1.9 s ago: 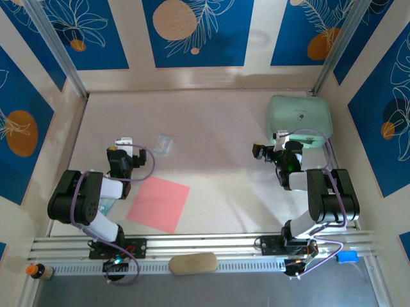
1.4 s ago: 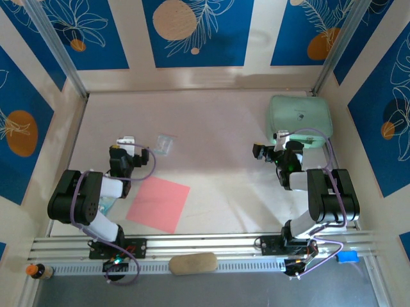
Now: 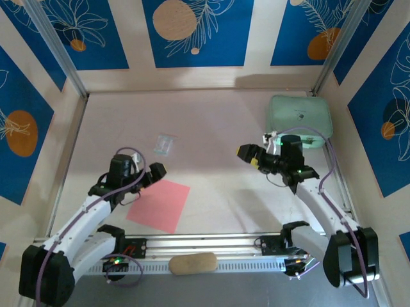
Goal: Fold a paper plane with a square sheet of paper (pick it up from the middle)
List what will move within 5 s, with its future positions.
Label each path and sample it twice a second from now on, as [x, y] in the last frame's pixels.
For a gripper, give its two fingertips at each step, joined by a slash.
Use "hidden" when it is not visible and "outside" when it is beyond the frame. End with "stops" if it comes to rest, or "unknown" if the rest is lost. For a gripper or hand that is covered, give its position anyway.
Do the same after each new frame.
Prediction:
pink square paper sheet: [159, 203] [161, 203] [173, 197] [187, 191] [191, 190] [193, 190] stops
robot's left gripper: [148, 180]/[164, 170] [156, 203]/[175, 195] [167, 200]/[186, 191] [189, 189]/[208, 179] [182, 181]/[203, 179] [187, 187]/[206, 181] [185, 176]/[206, 175] [182, 180]/[203, 181] [182, 184]/[203, 183] stops
robot's right gripper: [237, 151]/[249, 159] [227, 170]/[240, 178] [234, 168]/[246, 179] [234, 172]/[247, 184] [233, 172]/[245, 184] [234, 172]/[247, 185] [232, 170]/[246, 182] [230, 172]/[245, 183] stops

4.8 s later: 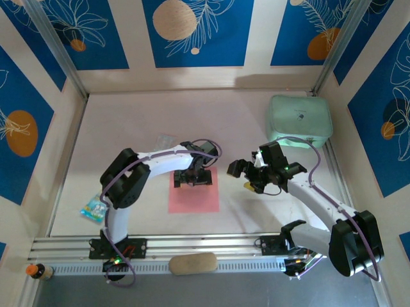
pink square paper sheet: [193, 190] [195, 189] [198, 188] [201, 184] [217, 176] [225, 179] [221, 185] [216, 188] stops
robot's left gripper: [182, 186]/[204, 185] [184, 186]/[206, 186] [191, 185]/[206, 185] [197, 180]/[205, 180] [211, 171]/[216, 169] [219, 176]/[224, 173] [213, 184]/[219, 180] [202, 183]/[213, 180] stops
robot's right gripper: [229, 173]/[245, 184] [231, 174]/[247, 186] [235, 172]/[251, 184] [244, 169]/[260, 180] [246, 166]/[260, 178] [242, 166]/[255, 180] [236, 168]/[249, 178] [235, 170]/[247, 180] [230, 177]/[239, 183] [225, 183]/[229, 186] [221, 186]/[222, 187]

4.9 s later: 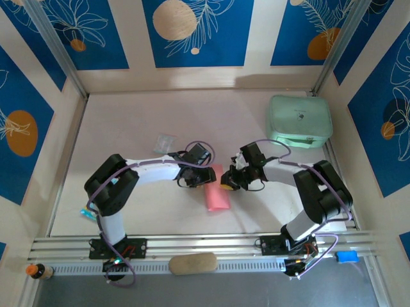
robot's right gripper: [221, 185]/[222, 185] [220, 187]/[221, 188] [219, 186]/[220, 187] [219, 186]/[220, 187] [219, 186]/[220, 187] [219, 186]/[220, 187] [219, 186]/[220, 187] [220, 178]/[223, 180] [239, 176]/[242, 178] stops

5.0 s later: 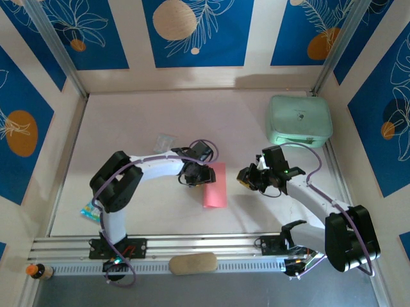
robot's right gripper: [238, 179]/[241, 181] [238, 180]/[241, 182] [238, 180]/[241, 183] [238, 180]/[241, 183] [238, 181]/[241, 184] [237, 181]/[240, 184] [235, 183]/[239, 185] [233, 185]/[235, 187] [232, 186]/[234, 187] [230, 186]/[232, 187] [224, 187]/[224, 187]

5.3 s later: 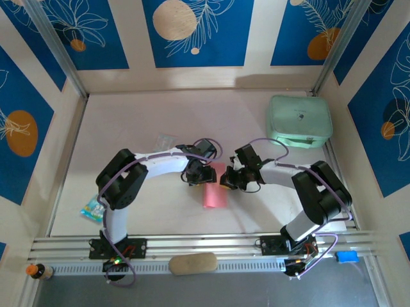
robot's left gripper: [199, 184]/[211, 182] [199, 183]/[212, 181] [202, 167]/[207, 166] [208, 174]/[208, 174] [209, 174]/[209, 174] [204, 180]/[204, 180] [204, 173]/[205, 173] [202, 174]/[203, 174] [201, 168]/[201, 168] [198, 165]/[198, 165] [194, 158]/[195, 158]

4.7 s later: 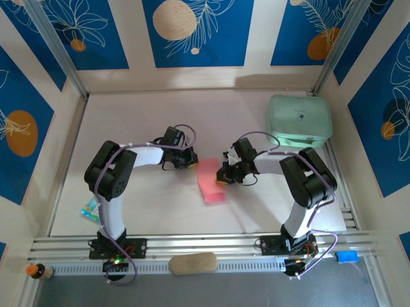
robot's left gripper: [196, 162]/[197, 162] [192, 156]/[193, 156] [195, 160]/[195, 159] [196, 166]/[196, 166] [207, 174]/[207, 174] [207, 183]/[207, 183] [204, 184]/[205, 184] [206, 188]/[206, 188] [202, 189]/[203, 189] [206, 192]/[207, 192] [204, 196]/[204, 195]

